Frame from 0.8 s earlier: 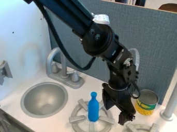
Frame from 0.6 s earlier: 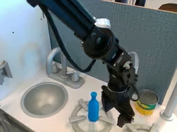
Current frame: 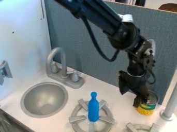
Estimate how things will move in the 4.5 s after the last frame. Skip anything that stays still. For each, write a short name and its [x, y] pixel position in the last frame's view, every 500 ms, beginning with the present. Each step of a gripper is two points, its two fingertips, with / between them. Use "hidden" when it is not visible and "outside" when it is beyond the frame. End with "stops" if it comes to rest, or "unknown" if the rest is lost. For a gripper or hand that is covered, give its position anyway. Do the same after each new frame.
green and yellow corn can: [147, 102] [147, 102] [147, 102] [147, 102] [147, 102] [143, 107] [138, 111] [131, 112] [129, 111] [129, 110]
black robot gripper: [122, 94]/[134, 106] [128, 91]/[140, 102] [129, 90]/[144, 98] [129, 89]/[144, 96] [129, 98]/[144, 103] [123, 99]/[137, 104] [118, 102]/[131, 108] [113, 107]/[126, 115] [115, 97]/[130, 105] [117, 99]/[134, 108]

